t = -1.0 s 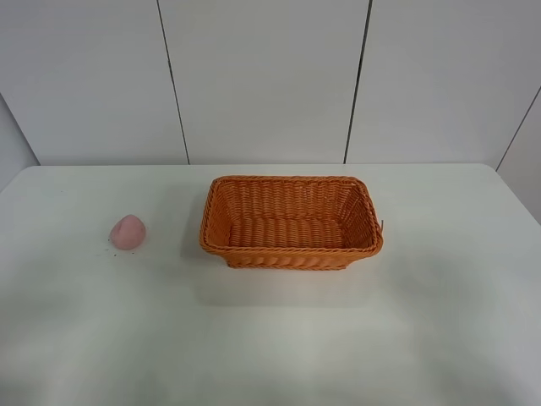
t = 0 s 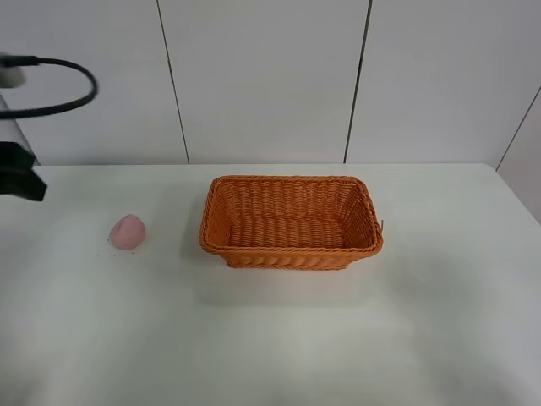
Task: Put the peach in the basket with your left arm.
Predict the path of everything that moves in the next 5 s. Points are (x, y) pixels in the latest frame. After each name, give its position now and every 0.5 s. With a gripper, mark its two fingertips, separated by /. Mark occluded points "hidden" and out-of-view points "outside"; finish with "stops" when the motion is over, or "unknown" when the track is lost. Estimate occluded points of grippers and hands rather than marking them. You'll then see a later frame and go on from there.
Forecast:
pink peach: (128, 233) (128, 233) (128, 233) (128, 234) (99, 193) (192, 181) (256, 204) (272, 226) (272, 231) stops
black robot gripper: (0, 199)/(41, 200) (88, 204)/(124, 205) (107, 224)/(141, 225) (114, 234)/(139, 236) (88, 184)/(105, 191) (184, 171)/(199, 179) (251, 195)/(264, 203) (242, 196)/(262, 205) (200, 163)/(233, 173) (157, 135)/(199, 144) (113, 117)/(159, 121)

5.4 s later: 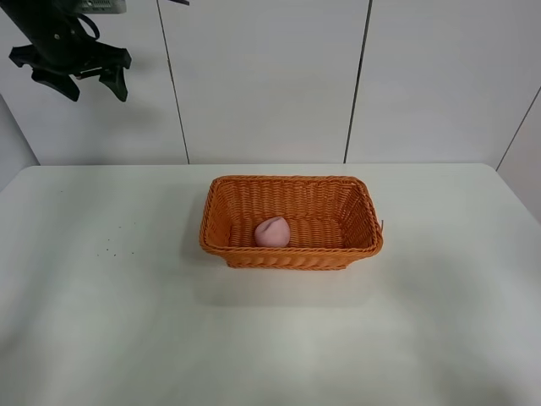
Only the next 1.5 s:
black robot gripper: (74, 101)/(123, 101) (30, 157)/(88, 160) outside outside

